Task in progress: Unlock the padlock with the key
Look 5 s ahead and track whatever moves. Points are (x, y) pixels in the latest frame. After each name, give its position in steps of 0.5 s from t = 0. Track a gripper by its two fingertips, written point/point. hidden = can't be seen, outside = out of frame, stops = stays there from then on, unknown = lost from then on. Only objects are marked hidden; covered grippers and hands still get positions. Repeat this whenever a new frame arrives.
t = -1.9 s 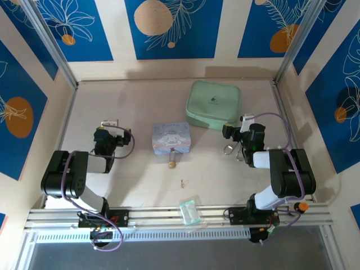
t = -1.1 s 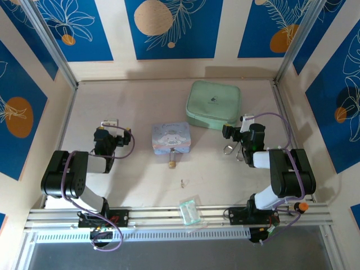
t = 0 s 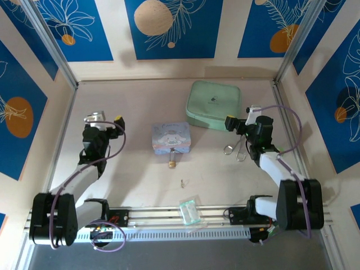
robot's left gripper: (98, 120)/(118, 117) (117, 138)/(132, 129) (141, 157)/(158, 154) (148, 163)/(165, 161) (149, 166)/(166, 163) (150, 166)/(166, 163) (150, 166)/(166, 163) (151, 166)/(167, 162) (150, 168)/(166, 164) (150, 168)/(166, 164) (162, 169)/(172, 164)
robot's right gripper: (230, 117)/(249, 117) (217, 130)/(233, 132) (194, 166)/(208, 163) (183, 182)/(197, 178) (179, 185)/(187, 183) (180, 186)/(184, 185) (187, 186)/(190, 185) (188, 184)/(195, 183) (188, 184)/(193, 183) (187, 182)/(187, 182) (188, 179)/(188, 179)

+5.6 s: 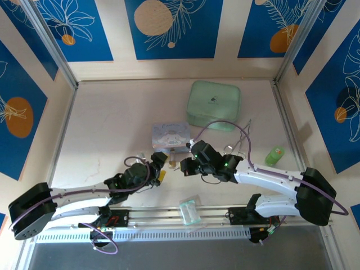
small metal key: (178, 168) (171, 169) (168, 167) (172, 164) (175, 160) (178, 160) (178, 160) hidden (183, 157) (187, 158) (189, 160)
robot's left gripper: (165, 171)/(168, 157) (166, 169)/(167, 160) (164, 165)/(164, 164) (162, 164)/(162, 163) (171, 151)/(172, 151) (177, 151)/(177, 151) (180, 151)/(180, 151) (181, 150)/(181, 150) (167, 140)/(178, 145) (164, 153)/(177, 154) (168, 159)/(178, 160)
robot's right gripper: (182, 165)/(182, 165) (171, 164)/(171, 164) (171, 166)/(171, 166) (165, 166)/(175, 163) (179, 156)/(187, 154) (180, 160)/(182, 156) (179, 159)/(180, 157) (179, 158)/(179, 158) (182, 158)/(182, 158) (191, 159)/(191, 159) (192, 159)/(192, 159)

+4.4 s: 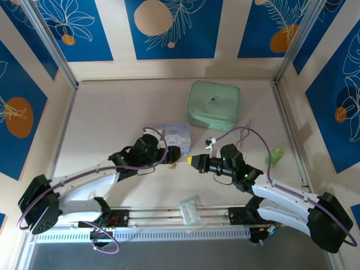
small metal key: (186, 157) (189, 160) (190, 160) (190, 160) (189, 161) (189, 161) (189, 163) (185, 165) (181, 165) stops
robot's left gripper: (164, 149)/(178, 150) (167, 159)/(177, 160) (169, 159)/(177, 160) (169, 160)/(177, 160) (171, 160)/(175, 160) (174, 160)/(176, 160) (174, 160)/(175, 160) (172, 159)/(173, 159) stops
robot's right gripper: (189, 158)/(189, 158) (192, 160)/(192, 160) (193, 160)/(193, 160) (193, 161)/(193, 161) (193, 162)/(193, 162) (191, 163)/(191, 163) (191, 165)/(191, 165) (186, 168)/(186, 168) (182, 166)/(182, 166) stops

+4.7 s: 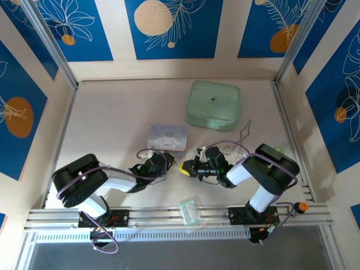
lavender cartoon tin box: (167, 141) (167, 140) (168, 140) (168, 139) (168, 138) (168, 138) (169, 138) (171, 139) (173, 140) stops
small brass padlock: (172, 161) (173, 160) (174, 159) (175, 158) (176, 157) (176, 157) (177, 157) (178, 158) (181, 159) stops
small metal key: (178, 165) (179, 165) (179, 164) (180, 163) (181, 161) (181, 161) (181, 161) hidden hidden hidden (187, 164)
robot's left gripper: (172, 158)/(172, 157) (173, 158)/(173, 157) (174, 158)/(175, 156) (175, 156)/(176, 155) (177, 154)/(178, 153) (177, 155)/(178, 153) (179, 154)/(179, 153) (181, 156)/(181, 154) (182, 157)/(183, 156) stops
robot's right gripper: (180, 167)/(180, 167) (180, 166)/(180, 166) (181, 166)/(181, 166) (181, 164)/(181, 164) (183, 162)/(183, 162) (182, 162)/(182, 162) (181, 159)/(183, 162) (183, 159)/(185, 163) (185, 161)/(187, 163) (187, 164)/(188, 165) (189, 163)/(190, 164)

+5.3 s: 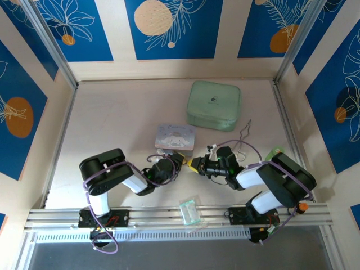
robot's right gripper: (189, 164)/(189, 164) (187, 162)/(187, 162) (188, 161)/(188, 161) (186, 161)/(186, 161) (187, 161)/(187, 161) (187, 162)/(187, 162) (186, 161)/(186, 161) (185, 158)/(185, 158) (185, 158)/(185, 158) (186, 157)/(186, 159) (187, 156)/(188, 159)

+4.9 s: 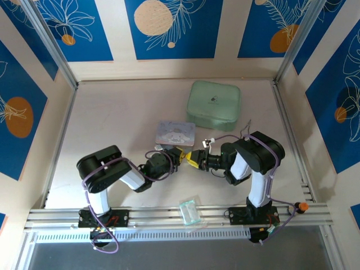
small brass padlock: (181, 155) (181, 156) (181, 157) (180, 158) (179, 158) (179, 158) (179, 159) (179, 160) stops
small metal key: (186, 157) (187, 159) (187, 162) (186, 163) (185, 163) (185, 162) (184, 163) (184, 165) (183, 166) (181, 166) (180, 166)
robot's left gripper: (183, 152)/(183, 151) (183, 155)/(183, 153) (182, 156)/(182, 154) (181, 156)/(181, 155) (180, 156)/(181, 155) (181, 156)/(181, 155) (182, 157)/(182, 156) (181, 159)/(182, 157) (180, 161)/(181, 159) stops
robot's right gripper: (186, 156)/(188, 159) (187, 158)/(189, 161) (188, 156)/(190, 158) (191, 163)/(191, 163) (189, 166)/(189, 166) (187, 162)/(187, 162) (188, 159)/(192, 159) (187, 163)/(198, 157) (184, 169)/(190, 163) (181, 167)/(184, 164) (182, 166)/(183, 164)

